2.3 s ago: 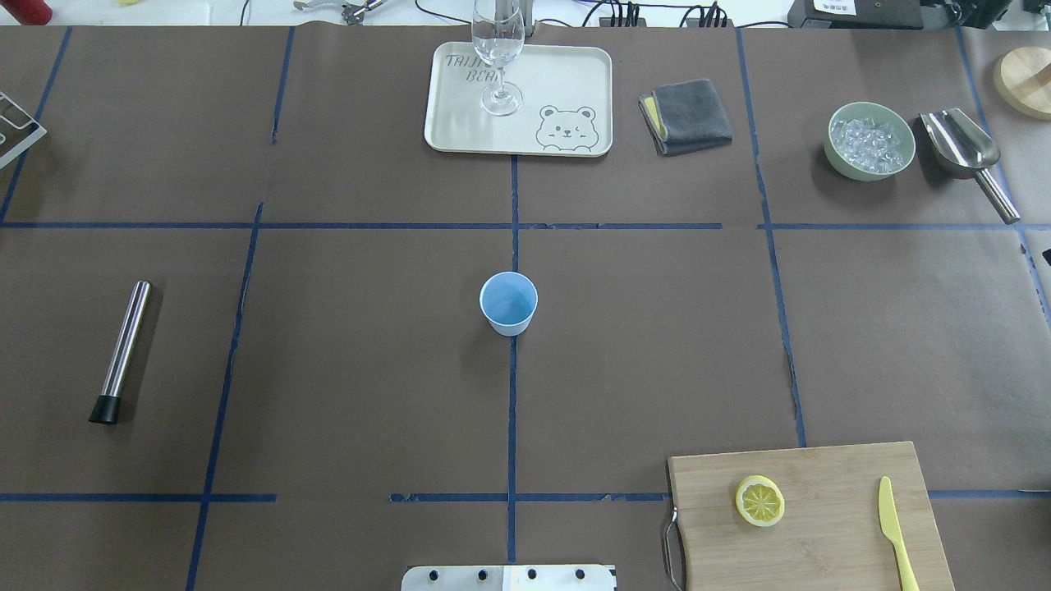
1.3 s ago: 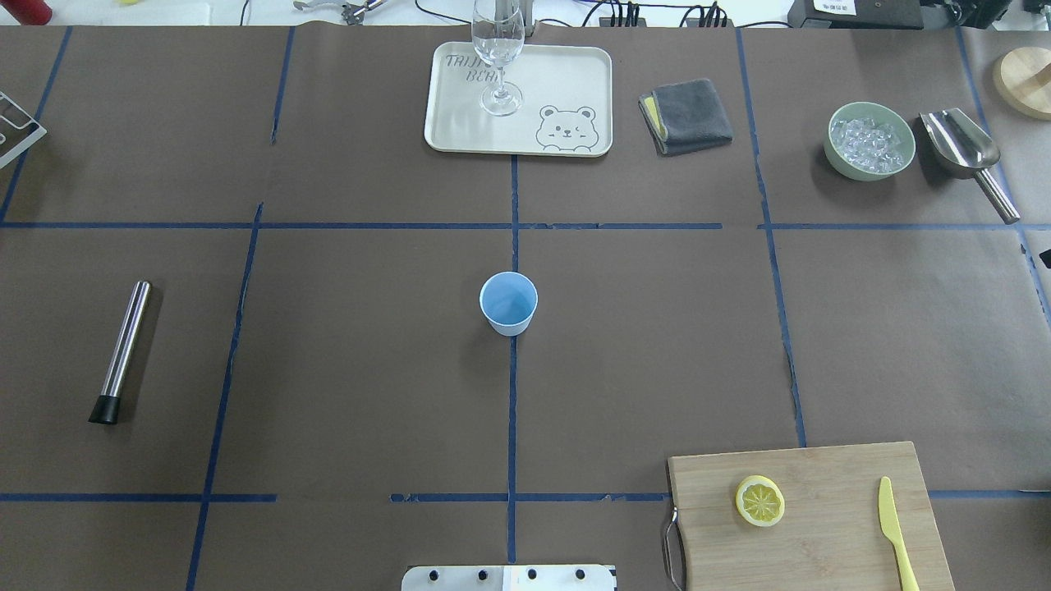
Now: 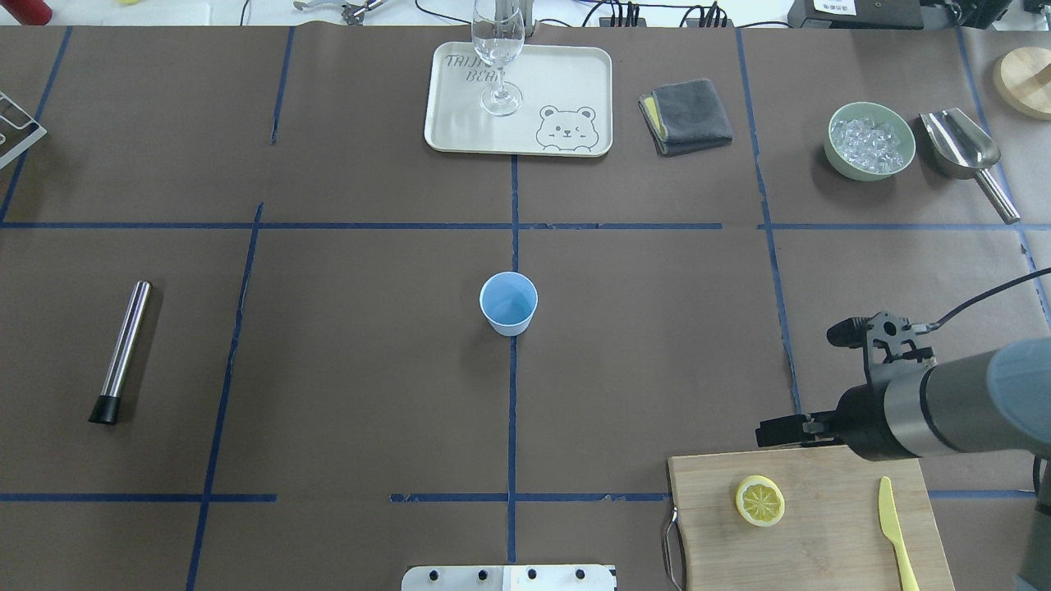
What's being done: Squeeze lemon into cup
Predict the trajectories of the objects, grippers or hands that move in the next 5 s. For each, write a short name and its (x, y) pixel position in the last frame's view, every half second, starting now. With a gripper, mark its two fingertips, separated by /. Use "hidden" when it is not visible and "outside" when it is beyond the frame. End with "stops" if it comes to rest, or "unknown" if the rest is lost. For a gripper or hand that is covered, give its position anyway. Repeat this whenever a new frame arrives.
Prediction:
lemon slice: (760, 502) (760, 502) (760, 502) (760, 502) (760, 503) (760, 503) (760, 504) (766, 508) (777, 512) (776, 504) (752, 474)
robot's right gripper: (763, 435)/(824, 432) (730, 482)/(794, 482) (734, 492)/(799, 493) (731, 495)/(796, 495) (724, 493)/(787, 493) (729, 490)/(787, 491) (733, 489)/(778, 490) (738, 488)/(770, 489) (756, 490)/(777, 490) (759, 484)/(774, 484) (734, 452)/(749, 453)

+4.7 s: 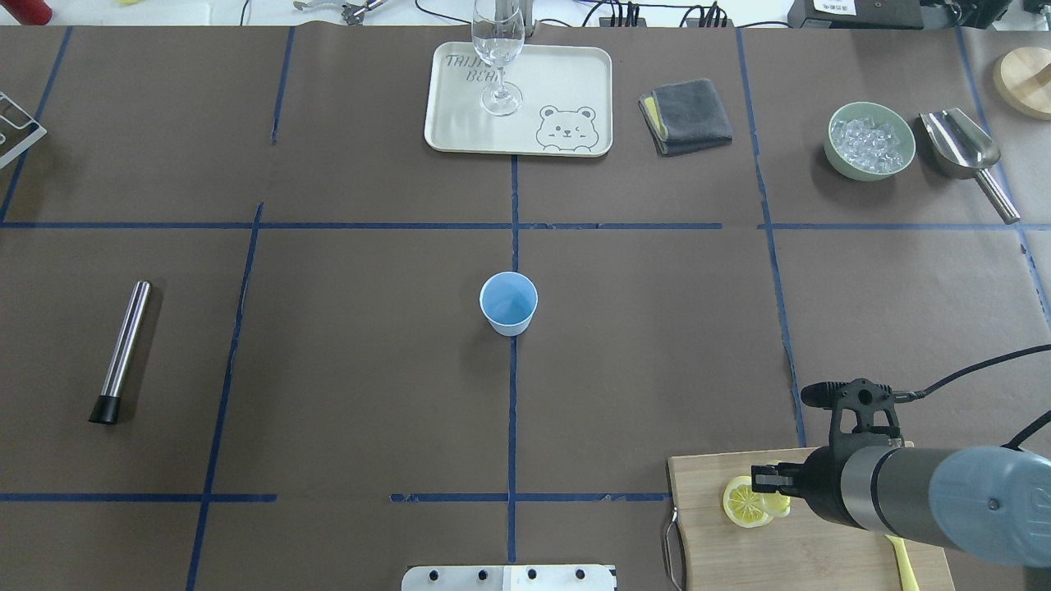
lemon slice: (775, 501) (732, 454) (639, 372) (552, 318) (514, 300) (514, 300) (514, 303) stops
robot's left gripper: outside outside outside outside outside outside outside outside outside outside (29, 262)/(88, 272)
robot's right gripper: (755, 474)/(770, 475) (718, 433)/(732, 435) (630, 351)/(645, 354) (548, 298)/(562, 303) (515, 285)/(529, 290) (511, 284)/(533, 292) (508, 283)/(538, 293) (496, 279)/(535, 292) (489, 273)/(546, 293) (565, 256)/(629, 278) (706, 251)/(772, 262)

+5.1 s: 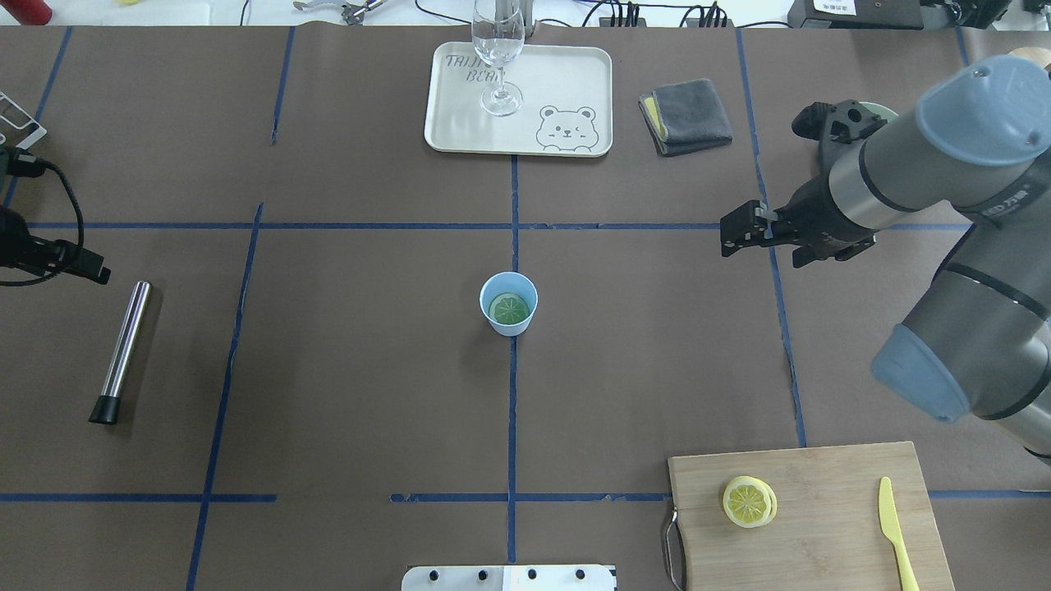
steel muddler with black tip: (121, 353) (121, 353) (121, 353) (121, 353) (121, 353) (121, 353) (124, 351) (129, 348) (147, 336) (218, 313) (309, 278)
robot's left gripper: (43, 269)/(102, 277) (72, 279)/(127, 281) (96, 291)/(148, 292) (108, 300)/(154, 302) (117, 303)/(149, 305) (118, 303)/(151, 305) (125, 305)/(155, 307) (135, 306)/(152, 307) (160, 287)/(176, 289) (229, 250)/(245, 254) (343, 230)/(359, 238)
robot's right gripper: (724, 251)/(790, 261) (752, 256)/(817, 264) (751, 257)/(817, 265) (749, 257)/(815, 265) (747, 256)/(813, 264) (746, 256)/(812, 264) (745, 256)/(811, 264) (745, 256)/(811, 264) (745, 255)/(810, 264) (745, 255)/(810, 264) (755, 250)/(820, 259)

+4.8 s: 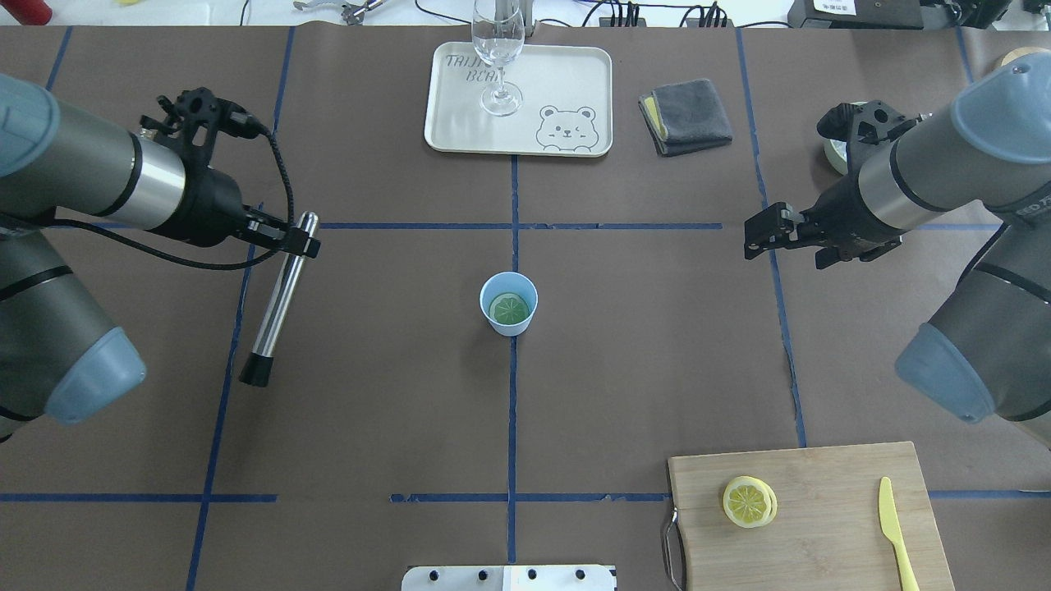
steel muddler with black tip: (279, 302) (359, 236) (431, 196) (468, 203) (477, 219) (467, 235) (485, 242) (495, 246) (499, 249) (503, 254) (508, 267)
robot's left gripper: (300, 241)/(316, 248) (386, 179)/(403, 188) (438, 130)/(457, 140) (462, 150)/(483, 159) (457, 166)/(480, 172) (445, 188)/(468, 193) (462, 195)/(485, 200) (476, 204)/(499, 210) (481, 208)/(503, 213) (486, 208)/(508, 214) (492, 227)/(513, 233)
robot's right gripper: (749, 253)/(815, 262) (774, 247)/(840, 258) (809, 251)/(876, 263) (827, 251)/(894, 265) (850, 252)/(917, 265) (867, 250)/(935, 262) stops

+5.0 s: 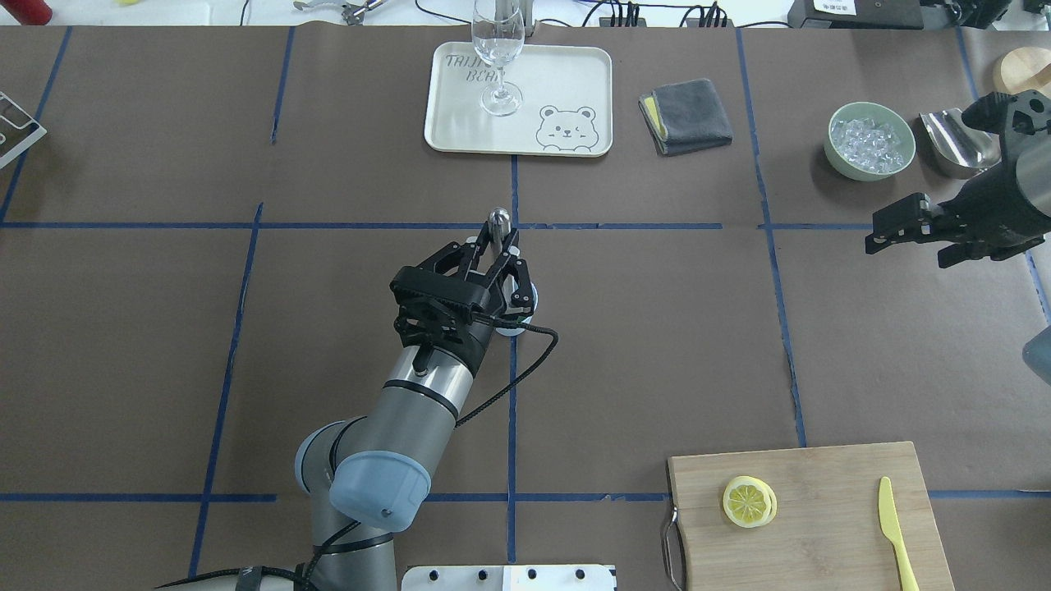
steel muddler with black tip: (507, 268) (509, 260) (511, 252) (512, 244) (505, 231) (436, 247) (339, 277) (237, 312) (135, 346) (90, 359) (101, 353)
robot's left gripper: (491, 226)/(512, 231) (495, 236)/(515, 242) (497, 237)/(518, 243) (511, 194)/(536, 202) (496, 178)/(522, 186) (442, 196)/(464, 205) (296, 204)/(313, 213) (165, 212)/(184, 218) (105, 291)/(124, 295) (101, 311)/(119, 313) (113, 304)/(132, 306)

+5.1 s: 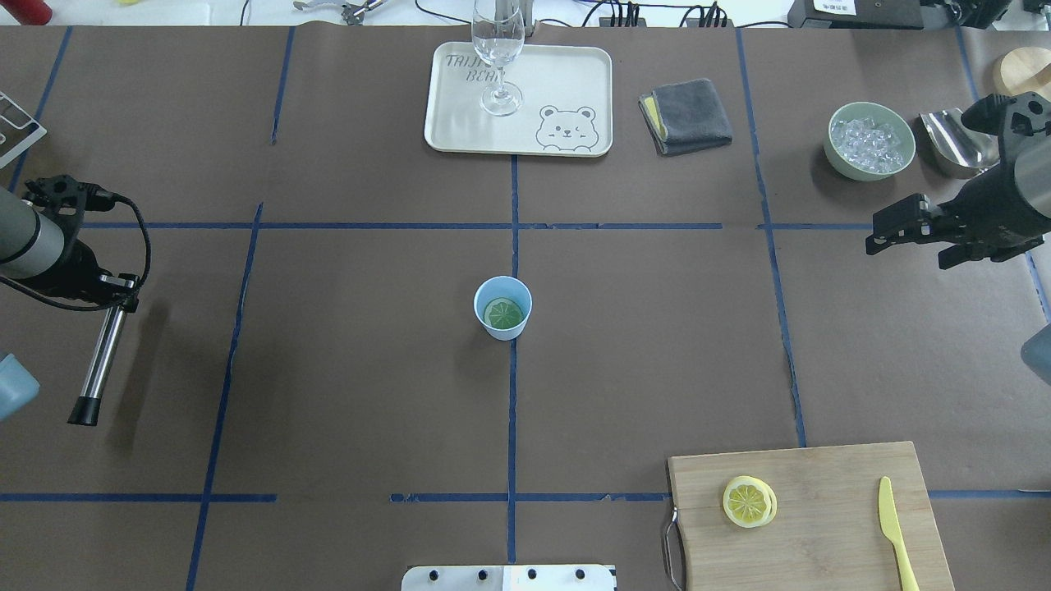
robot's left gripper: (114, 303)/(132, 306) (112, 305)/(131, 306) (114, 306)/(133, 307) (108, 301)/(146, 304) (61, 247)/(125, 253) outside outside outside outside outside outside
robot's right gripper: (870, 249)/(939, 262) (870, 249)/(938, 262) (870, 249)/(938, 262) (869, 248)/(938, 261) (882, 250)/(950, 262) (982, 251)/outside outside outside stops

